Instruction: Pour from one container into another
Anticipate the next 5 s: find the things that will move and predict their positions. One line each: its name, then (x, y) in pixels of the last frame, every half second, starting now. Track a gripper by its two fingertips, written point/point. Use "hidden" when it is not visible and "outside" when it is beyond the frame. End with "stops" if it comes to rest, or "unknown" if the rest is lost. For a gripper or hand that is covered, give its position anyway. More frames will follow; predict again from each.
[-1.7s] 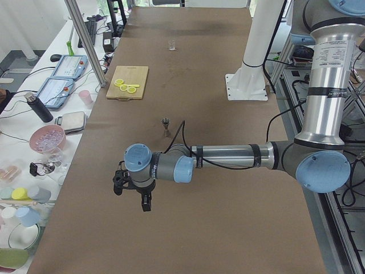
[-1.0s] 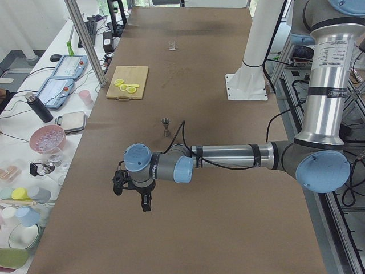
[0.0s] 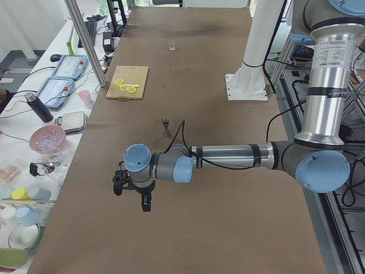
robot's left gripper: (148, 207)/(149, 186) (148, 207)/(149, 186) (147, 203)/(148, 183) (143, 196)/(146, 176) (143, 177)/(144, 159) (153, 146)/(151, 130) (169, 126)/(167, 112) (183, 124)/(179, 110) (189, 123)/(186, 109) (188, 125)/(186, 112) (187, 129)/(186, 116)
robot's right gripper: (181, 10)/(180, 5) (180, 10)/(178, 6) (176, 10)/(173, 5) (174, 12)/(170, 8) (171, 14)/(166, 10) (169, 19)/(163, 17) (171, 21)/(165, 20) (174, 19)/(166, 20) (176, 20)/(168, 20) (179, 20)/(171, 19) (180, 24)/(171, 22)

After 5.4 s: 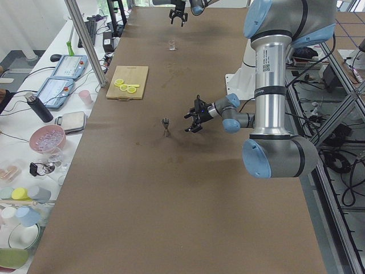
steel jigger: (166, 127) (166, 127) (166, 127) (166, 127) (166, 127) (166, 127) (166, 127) (166, 127) (165, 124) (163, 121) (157, 106)
robot's left gripper: (184, 131)/(183, 119) (173, 133)/(172, 122) (166, 132)/(165, 121) (164, 131)/(164, 119) (167, 131)/(167, 119) (167, 135)/(167, 124) (165, 135)/(165, 125) (163, 135)/(163, 125) (161, 130)/(161, 127) (159, 126)/(159, 123) (151, 116)/(152, 114)
robot's right gripper: (182, 30)/(172, 27) (183, 34)/(173, 32) (179, 38)/(169, 36) (178, 42)/(169, 40) (178, 46)/(168, 44) (177, 48)/(169, 45) (177, 49)/(168, 46) stops

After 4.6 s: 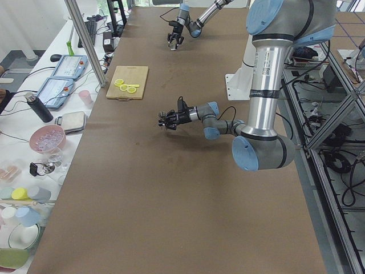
steel jigger: (163, 121) (156, 103) (151, 89) (153, 83) (157, 78) (161, 73) (167, 69) (174, 67) (181, 64) stops
small clear glass beaker: (172, 45) (173, 45) (173, 45) (172, 45) (171, 43) (169, 40) (167, 37) (166, 34) (164, 31) (162, 30) (161, 29)
robot's left gripper: (159, 125)/(159, 122) (150, 113)/(151, 110) (147, 91)/(149, 90) (151, 84)/(153, 82) (154, 83)/(156, 81) (159, 77)/(162, 75) (165, 69)/(167, 68) (176, 62)/(179, 61) (181, 63)/(184, 63) (181, 65)/(183, 64) (177, 66)/(179, 66)
robot's right gripper: (175, 51)/(169, 49) (175, 51)/(170, 49) (175, 51)/(170, 49) (174, 49)/(169, 48) (173, 48)/(168, 46) (171, 45)/(166, 43) (169, 41)/(164, 40) (165, 37)/(160, 35) (164, 36)/(159, 34) stops

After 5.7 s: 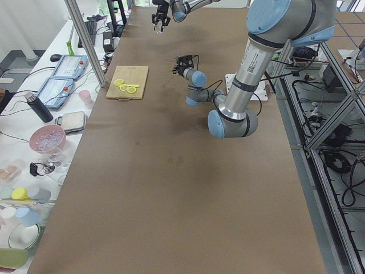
small clear glass beaker: (159, 29) (158, 30) (158, 31) (159, 32) (160, 33) (162, 34) (163, 35) (165, 36) (167, 38) (165, 40) (165, 41)
robot's right gripper: (161, 34)/(155, 33) (162, 35)/(156, 34) (162, 36)/(155, 35) (162, 38)/(156, 37) (163, 38)/(157, 37) (165, 37)/(159, 37) (166, 37)/(160, 37) (169, 42)/(162, 41) (171, 44)/(164, 44) (169, 45)/(162, 45) (169, 46)/(162, 46)

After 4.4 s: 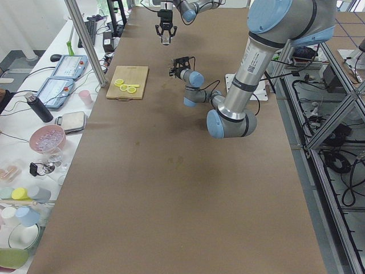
small clear glass beaker: (165, 39) (165, 41) (165, 42) (165, 44) (166, 46) (168, 47) (169, 49) stops
robot's right gripper: (170, 45)/(163, 45) (169, 46)/(162, 46) (169, 49)/(162, 48) (169, 50)/(162, 49) (170, 51)/(163, 51) (171, 52)/(164, 52) (174, 56)/(167, 55) stops

